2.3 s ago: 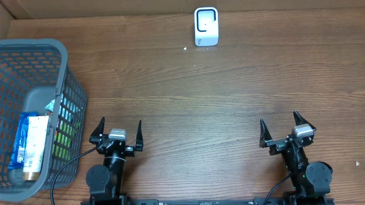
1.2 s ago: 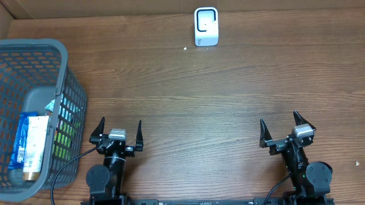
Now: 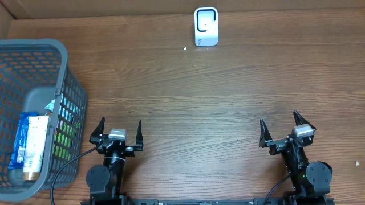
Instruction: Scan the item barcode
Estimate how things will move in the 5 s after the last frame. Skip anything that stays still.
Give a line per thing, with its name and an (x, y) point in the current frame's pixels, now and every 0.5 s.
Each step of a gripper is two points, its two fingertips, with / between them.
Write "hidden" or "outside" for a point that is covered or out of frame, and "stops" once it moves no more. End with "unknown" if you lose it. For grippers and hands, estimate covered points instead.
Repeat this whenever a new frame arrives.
robot's left gripper: (105, 118)/(136, 121) (105, 118)/(136, 121) (106, 118)/(137, 121) (107, 119)/(138, 121) (102, 120)/(134, 120) (96, 102)/(129, 101) (75, 65)/(114, 63) (42, 86)/(74, 64) (4, 132)/(23, 100) (34, 143)/(50, 115) (51, 148)/(65, 122)

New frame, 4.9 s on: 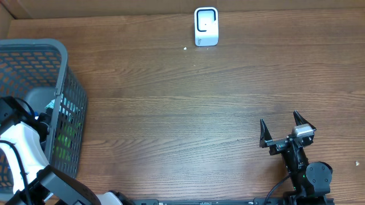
grey plastic basket: (36, 117) (37, 117) (37, 117) (42, 116) (43, 116) stops
green snack bag: (64, 136) (64, 136) (64, 136) (69, 135) (70, 135) (71, 134) (65, 128) (53, 115) (74, 121) stops
small teal packet: (62, 108) (62, 107) (62, 105) (69, 104) (72, 104) (75, 104) (76, 104) (77, 105) (80, 101) stops
white tube with gold cap: hidden hidden hidden hidden hidden hidden hidden (42, 148) (50, 146) stops
blue wrapped bar: (21, 141) (21, 141) (21, 141) (26, 139) (27, 138) (29, 136) (30, 135) hidden (34, 134) (34, 134) hidden
robot's left gripper: (49, 148)/(63, 121) (56, 148)/(69, 123) (58, 149)/(71, 123) (60, 147)/(76, 123) (61, 146)/(76, 122) (61, 147)/(74, 127) (67, 139)/(67, 139) (41, 112)/(41, 112) (25, 82)/(25, 82) (37, 105)/(56, 86) (59, 118)/(77, 103)

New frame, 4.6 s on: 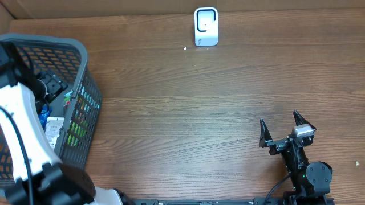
green snack bag: (74, 121) (74, 121) (73, 121) (63, 117) (47, 111) (62, 86) (131, 87) (175, 93) (194, 94) stops
robot's left gripper: (44, 106)/(62, 88) (61, 119)/(79, 105) (76, 115)/(76, 115) (59, 104)/(59, 104) (38, 96)/(38, 96) (30, 73)/(31, 73) (142, 76)/(142, 76) (192, 93)/(192, 93) (174, 97)/(196, 94) (126, 84)/(152, 80) (101, 84)/(125, 80)

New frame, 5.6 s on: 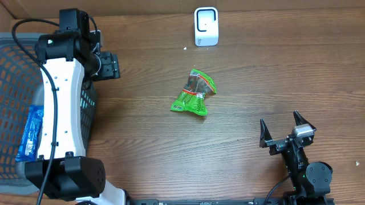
small teal packet: (76, 99) (76, 99) (76, 99) (76, 99) (75, 99) (74, 98) (57, 77) (70, 64) (96, 73) (123, 86) (151, 100)
robot's left gripper: (93, 76)/(116, 72) (60, 56)/(90, 46) (21, 94)/(44, 75) (46, 93)/(65, 78) (65, 104)/(82, 91) (74, 104)/(77, 102) (61, 90)/(62, 89) (56, 73)/(58, 72) (136, 85)/(138, 85) (145, 102)/(154, 99) (131, 77)/(148, 72)

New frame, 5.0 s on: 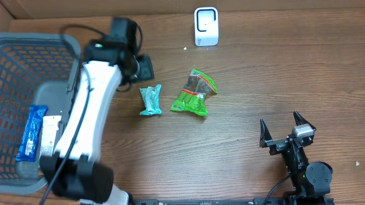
white tube with gold cap: (48, 143) (48, 143) (48, 143) (48, 143) (48, 143) (51, 141) (54, 131) (53, 100) (55, 96) (58, 107) (59, 106)
robot's left gripper: (131, 77)/(148, 72) (39, 103)/(65, 86) (13, 144)/(26, 121) (36, 148)/(53, 132) (39, 151)/(55, 139) (51, 144)/(57, 140) (54, 139)/(54, 139) (44, 97)/(44, 97) (41, 94)/(48, 90) (51, 109)/(65, 101) (58, 119)/(72, 111)

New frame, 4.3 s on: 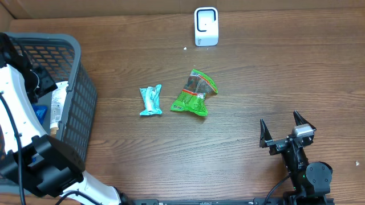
white tube with gold cap: (58, 108) (58, 107) (59, 106) (59, 106) (59, 104) (53, 97) hidden hidden hidden hidden hidden
robot's left gripper: (40, 99)/(54, 90) (59, 118)/(72, 111) (52, 116)/(69, 107) (50, 118)/(69, 109) (64, 120)/(65, 120) (61, 113)/(62, 113) (38, 55)/(38, 55) (16, 53)/(40, 44) (7, 111)/(31, 92) (36, 131)/(56, 114) (48, 134)/(68, 121)

